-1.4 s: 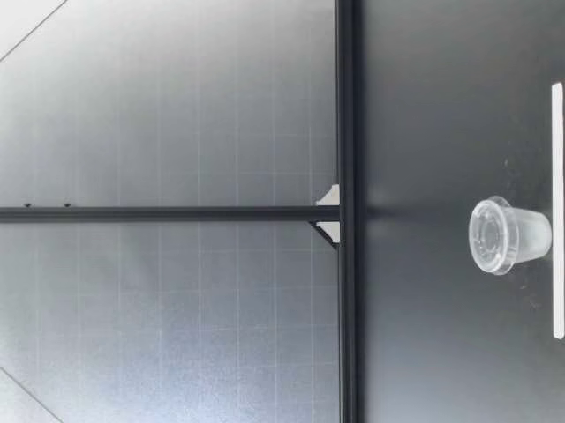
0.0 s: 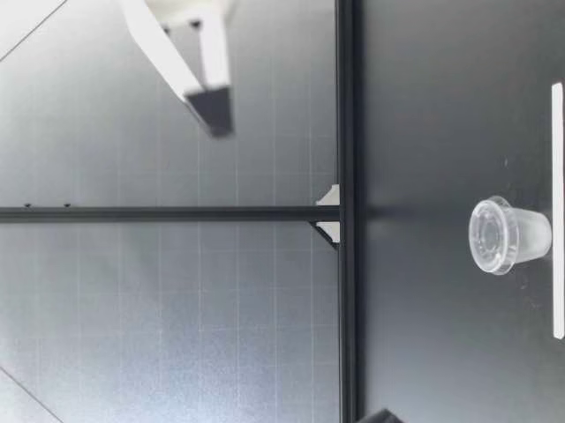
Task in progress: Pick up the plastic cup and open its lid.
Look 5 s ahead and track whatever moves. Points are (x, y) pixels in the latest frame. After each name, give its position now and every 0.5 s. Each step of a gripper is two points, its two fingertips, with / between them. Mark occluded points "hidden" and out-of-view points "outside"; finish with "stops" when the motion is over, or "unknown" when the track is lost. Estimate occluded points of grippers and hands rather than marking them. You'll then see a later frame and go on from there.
clear plastic cup: (516, 235) (516, 235) (516, 235) (516, 235) (508, 235) (511, 235) (516, 235) (513, 235) (303, 227) (171, 241) (185, 222)
clear plastic lid: (491, 236) (491, 236) (491, 236) (491, 236) (500, 219) (506, 217) (510, 219) (508, 218) (282, 219) (143, 239) (157, 219)
robot's left gripper: (368, 415)/outside (419, 337)/(467, 360) (462, 276)/(519, 288) (476, 248)/(536, 255) (481, 237)/(539, 241) (483, 229)/(542, 233) (494, 227)/(539, 231) (495, 227)/(529, 229) (294, 219)/(302, 220) (171, 228)/(153, 235) (184, 209)/(168, 214)
robot's right gripper: (218, 121)/(218, 121) (331, 201)/(331, 201) (425, 218)/(425, 218) (457, 214)/(457, 214) (494, 193)/(494, 193) (507, 196)/(507, 196) (504, 196)/(504, 196) (421, 173)/(421, 173) (164, 135)/(163, 136) (199, 131)/(114, 142) (198, 153)/(100, 158)

